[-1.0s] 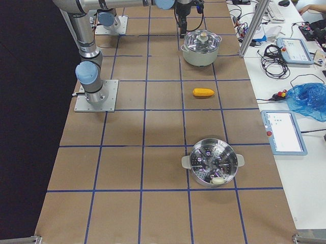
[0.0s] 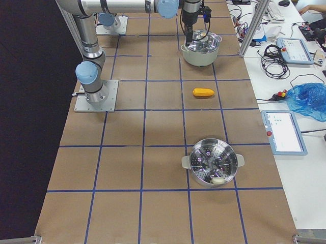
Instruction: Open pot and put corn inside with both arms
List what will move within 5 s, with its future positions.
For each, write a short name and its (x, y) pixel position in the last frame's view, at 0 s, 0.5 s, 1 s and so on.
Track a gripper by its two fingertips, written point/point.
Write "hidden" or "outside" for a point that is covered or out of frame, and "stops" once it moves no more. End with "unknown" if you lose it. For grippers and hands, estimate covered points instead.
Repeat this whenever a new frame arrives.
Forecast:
yellow corn cob: (203, 93) (203, 93) (203, 93) (203, 93) (204, 89) (206, 81) (205, 62) (204, 43) (200, 46) (200, 49) (200, 49)
glass pot lid: (203, 40) (203, 40) (203, 40) (203, 40) (203, 40) (202, 38) (199, 30) (196, 22) stops
left gripper: (187, 46)/(188, 42) (200, 69)/(201, 65) (205, 84)/(207, 80) (205, 93)/(207, 89) (206, 94)/(208, 89) (207, 86)/(209, 81) (207, 66)/(208, 62) (206, 47)/(206, 43) (202, 49)/(202, 46) (201, 48)/(202, 44) (197, 35)/(198, 32)
right gripper: outside outside (205, 19)/(206, 16) (204, 32)/(205, 29) (204, 37)/(205, 34) (204, 35)/(205, 32) (201, 27)/(201, 25) (197, 19)/(198, 17) (196, 21)/(197, 19) (196, 21)/(197, 18) outside

